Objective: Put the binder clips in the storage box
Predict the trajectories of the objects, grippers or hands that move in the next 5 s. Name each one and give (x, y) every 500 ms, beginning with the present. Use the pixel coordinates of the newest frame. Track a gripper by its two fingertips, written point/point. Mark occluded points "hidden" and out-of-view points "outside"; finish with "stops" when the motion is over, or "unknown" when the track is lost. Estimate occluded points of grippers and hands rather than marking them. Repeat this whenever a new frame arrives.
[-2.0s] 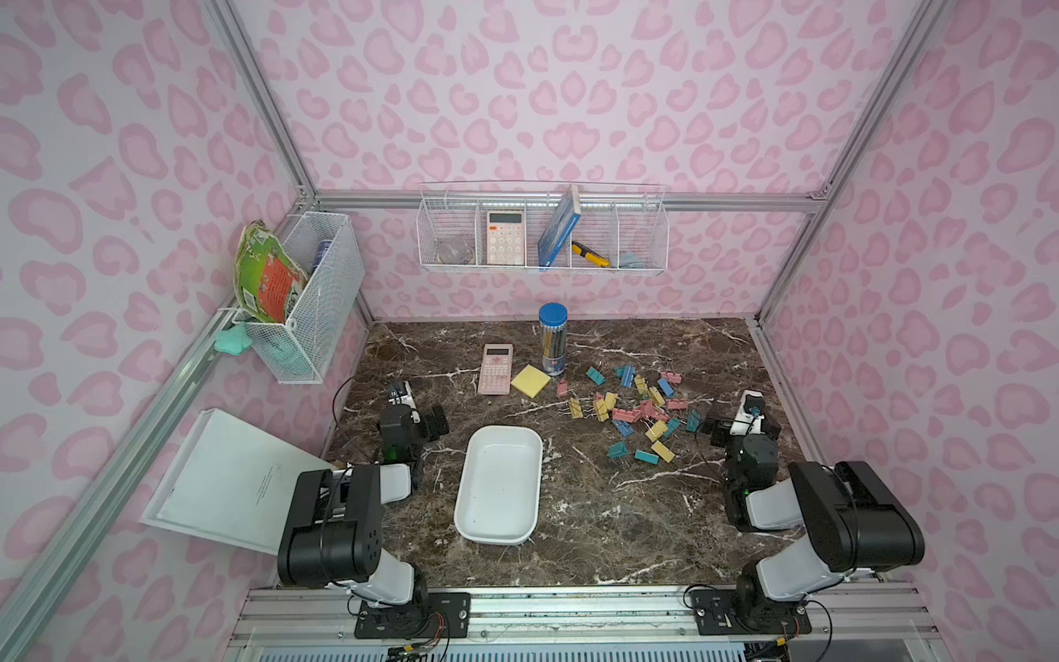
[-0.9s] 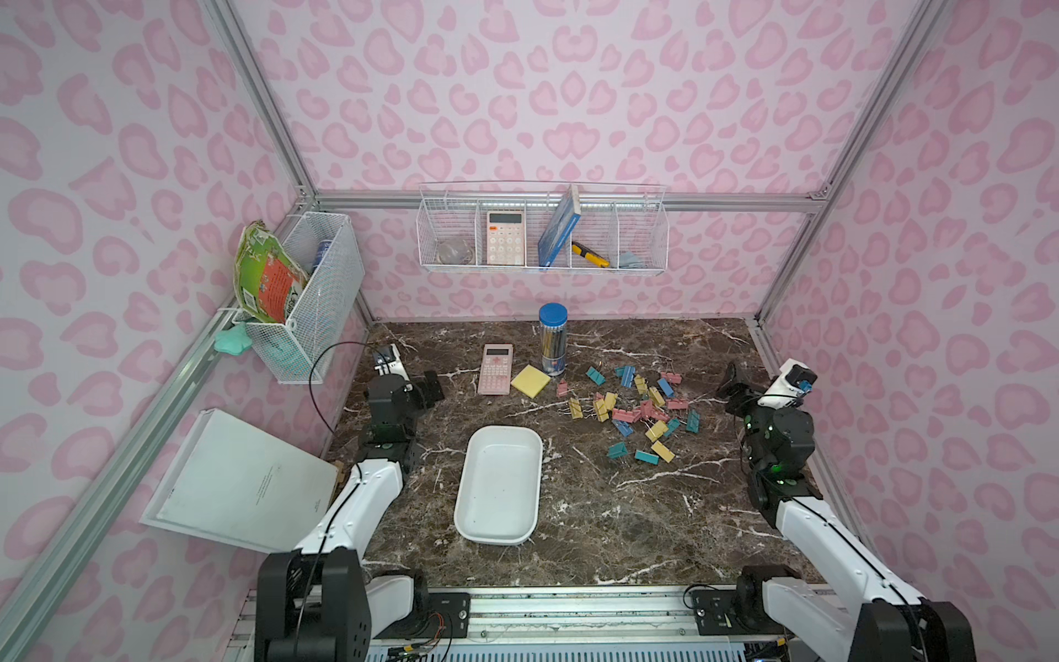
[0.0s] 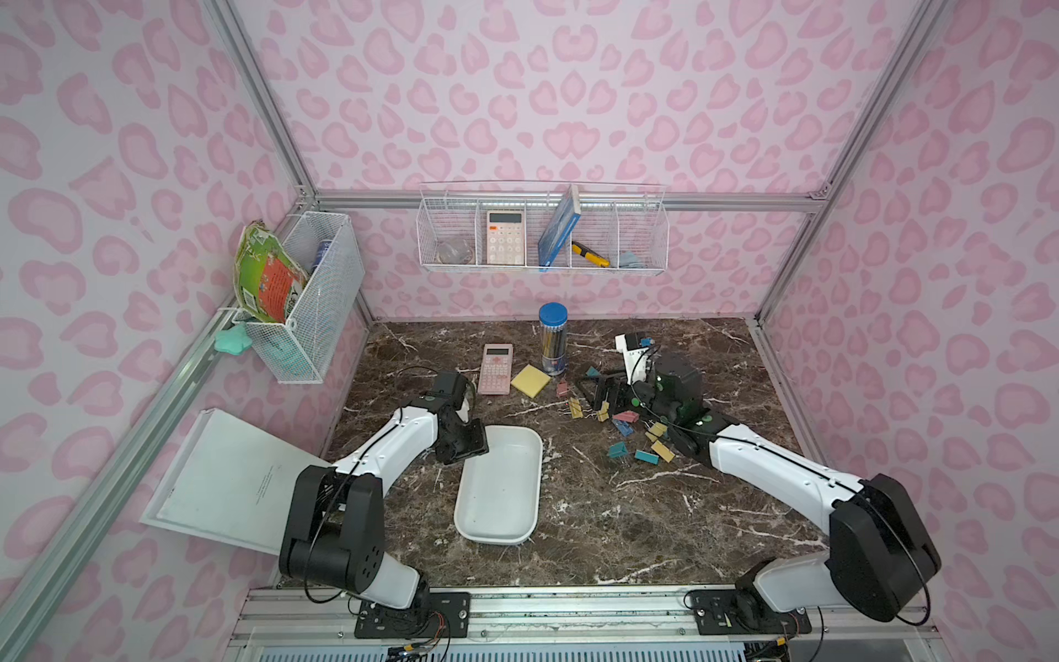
white storage box: (500, 483) (520, 479) (533, 479) (536, 482) (535, 482) (527, 483) (542, 496) (562, 502) stops
robot's left gripper: (470, 456)/(490, 449) (493, 447)/(496, 447) (518, 444)/(524, 446) (498, 409)/(535, 418) (449, 412)/(492, 407) (456, 411)/(498, 404) (462, 403)/(503, 392) (476, 387)/(515, 376) (480, 385)/(518, 373) (492, 377)/(531, 370) (506, 390)/(542, 382)
robot's right gripper: (576, 380)/(602, 374) (566, 380)/(592, 372) (581, 405)/(609, 394) (559, 416)/(586, 397) (545, 428)/(556, 415) (557, 438)/(558, 437) (591, 472)/(593, 471) (616, 496)/(618, 496) (639, 440)/(656, 444) (693, 395)/(708, 400) (679, 404)/(693, 406)

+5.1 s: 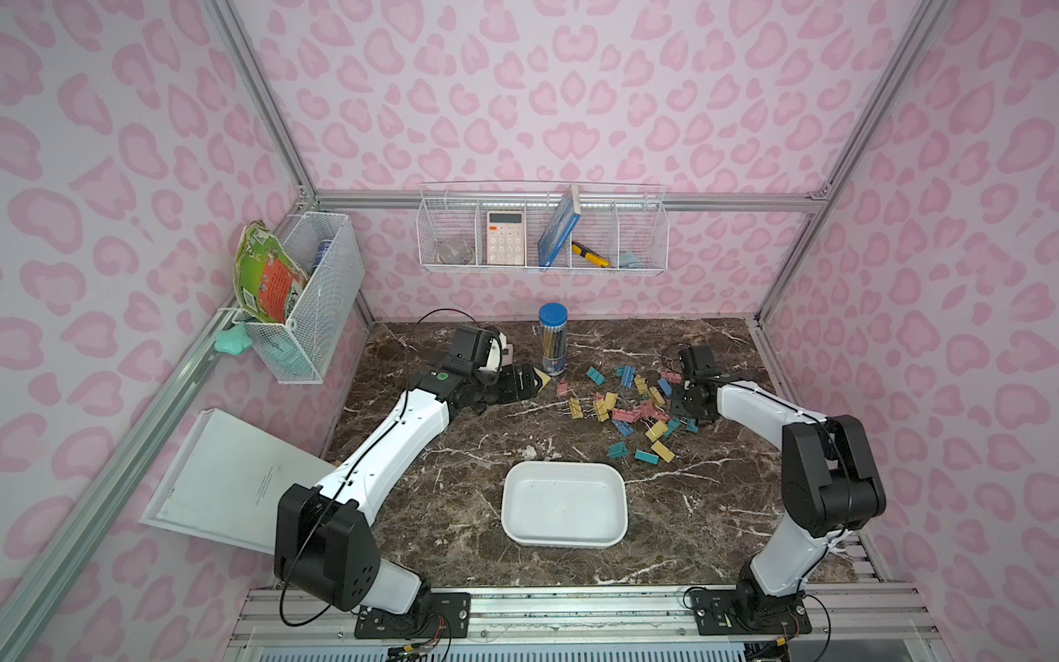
teal binder clip: (692, 422) (694, 421) (655, 416) (570, 434) (529, 476) (522, 485) (526, 492) stops
robot's left gripper: (506, 390)/(542, 382) (505, 394)/(540, 386) (499, 383)/(536, 375) (471, 385)/(508, 373) (468, 390)/(504, 378) (465, 398)/(501, 385) (465, 398)/(502, 385) (474, 390)/(510, 377) (482, 397)/(516, 386) stops
robot's right gripper: (680, 405)/(694, 407) (694, 411)/(696, 411) (714, 383)/(715, 384) (564, 449)/(565, 450) (543, 470)/(543, 471) (532, 480)/(533, 481) (530, 474)/(542, 482) (616, 391)/(632, 400) (589, 394)/(608, 392) (589, 407)/(606, 402) (595, 408)/(609, 404)

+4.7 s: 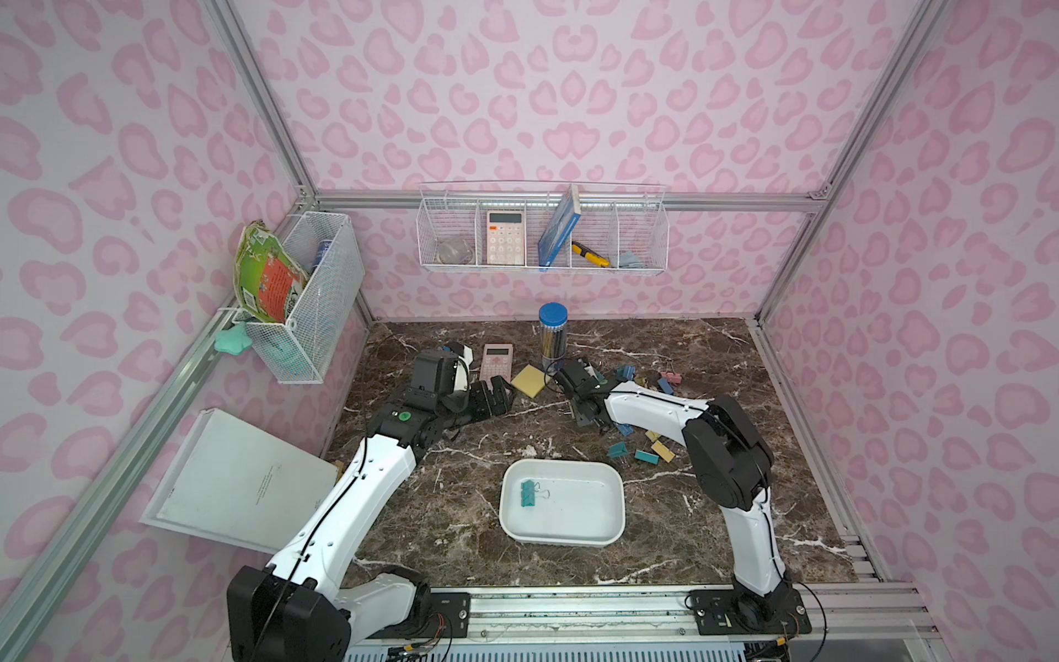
yellow binder clip: hidden hidden hidden (553, 462) (531, 476) (521, 486) stops
robot's left gripper: (481, 402)/(516, 391) (482, 403)/(517, 391) (483, 403)/(518, 391) (479, 398)/(513, 385) (475, 400)/(511, 387) (479, 399)/(514, 386) (538, 372)/(557, 369) (558, 390)/(573, 384) (569, 402)/(576, 398) (580, 393)/(581, 392) (546, 477)/(547, 477)
robot's right gripper: (594, 407)/(602, 404) (599, 418)/(608, 415) (604, 405)/(605, 404) (561, 469)/(561, 469) (526, 492)/(526, 492) (529, 478)/(536, 477) (645, 394)/(658, 403) (639, 388)/(652, 396) (636, 391)/(649, 399) (647, 389)/(660, 398) (659, 394)/(675, 406)

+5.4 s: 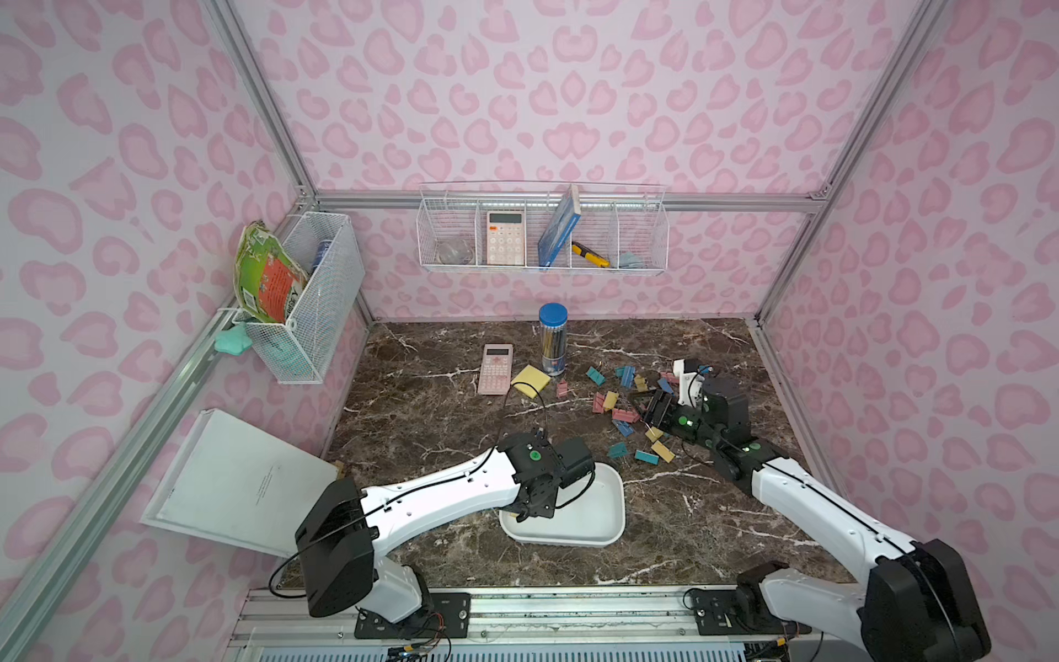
pink binder clip: (597, 401) (597, 401) (597, 401) (597, 401) (597, 401) hidden hidden (613, 414) (600, 444) (567, 467) (533, 489)
robot's left gripper: (524, 500)/(529, 501) (516, 451)/(541, 452) (536, 414)/(560, 417) (515, 425)/(538, 425) (515, 425)/(540, 425) (519, 424)/(544, 424) (522, 396)/(546, 402) (516, 388)/(538, 397) (518, 388)/(540, 398) (502, 393)/(526, 398) (492, 397)/(516, 400)
robot's right gripper: (630, 396)/(646, 403) (627, 441)/(637, 433) (592, 429)/(607, 421) (599, 382)/(621, 386) (582, 389)/(603, 387) (589, 396)/(596, 395) (608, 394)/(609, 394) (620, 390)/(621, 390) (616, 459)/(616, 459) (561, 486)/(562, 486) (525, 484)/(526, 484)

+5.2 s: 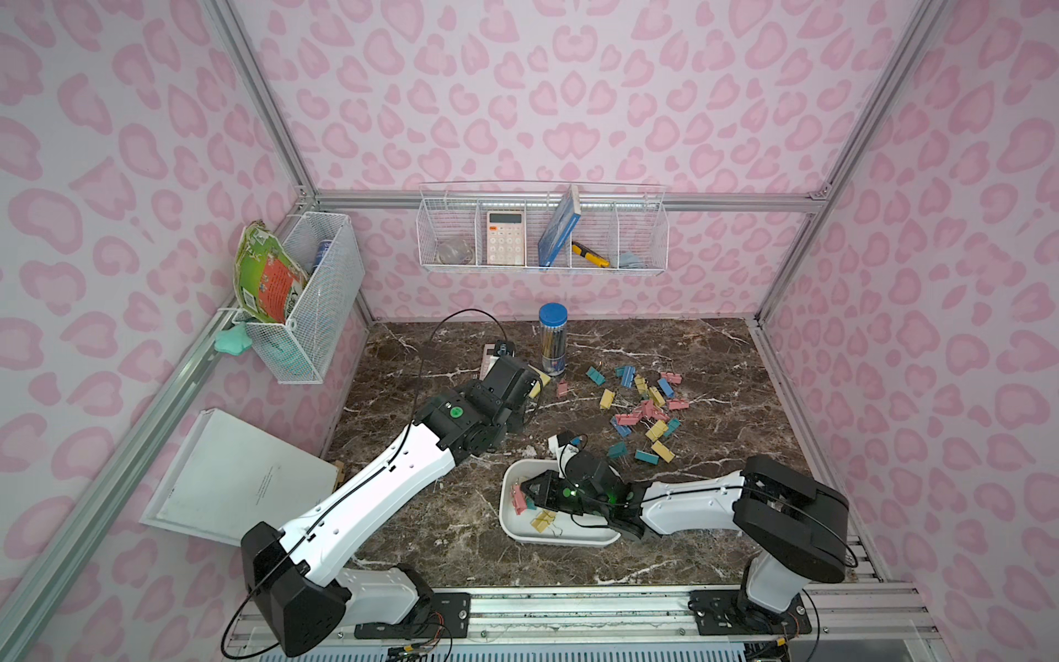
robot's left gripper: (492, 397)/(515, 400) (500, 392)/(524, 395) (547, 372)/(566, 371) (554, 378)/(574, 378) (553, 384)/(573, 382) (562, 395)/(568, 395) (560, 385)/(574, 385) (564, 387)/(566, 388) (575, 391)/(578, 391) (587, 401)/(591, 401) (551, 484)/(554, 486)
robot's right gripper: (521, 486)/(522, 486) (530, 473)/(539, 477) (640, 396)/(650, 403) (631, 399)/(641, 403) (629, 399)/(640, 403) (627, 403)/(638, 407) (632, 400)/(644, 406) (631, 400)/(645, 406) (635, 400)/(648, 407) (654, 392)/(665, 400) (646, 389)/(660, 397)

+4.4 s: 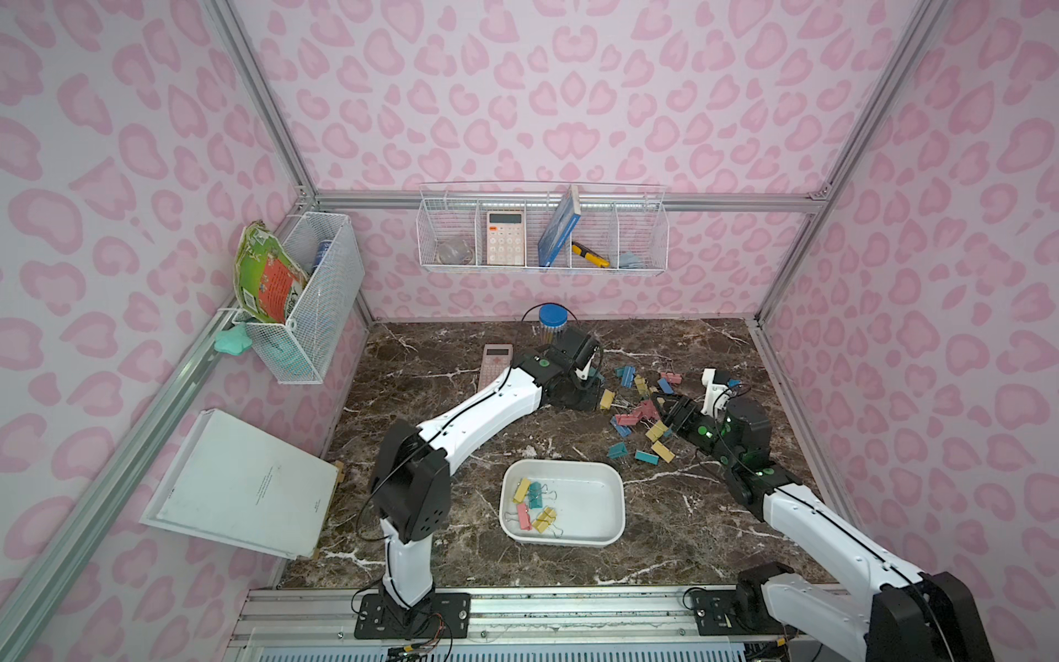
blue binder clip: (624, 429) (624, 429) (624, 429) hidden hidden hidden hidden hidden (561, 500) (548, 511) (538, 520)
robot's left gripper: (589, 396)/(593, 397) (557, 477)/(560, 478) (530, 497)/(536, 499) (500, 446)/(524, 444) (499, 438)/(528, 427) (493, 442)/(528, 431) (497, 429)/(538, 427) (488, 416)/(532, 421) (492, 401)/(535, 405) (495, 392)/(537, 394) (505, 377)/(545, 382)
robot's right gripper: (652, 394)/(664, 403) (648, 388)/(661, 397) (644, 391)/(657, 398) (620, 392)/(638, 397) (600, 422)/(615, 419) (610, 425)/(617, 423) (613, 411)/(613, 410) (611, 445)/(611, 445) (580, 499)/(581, 499) (545, 505)/(553, 507) (636, 412)/(646, 418)

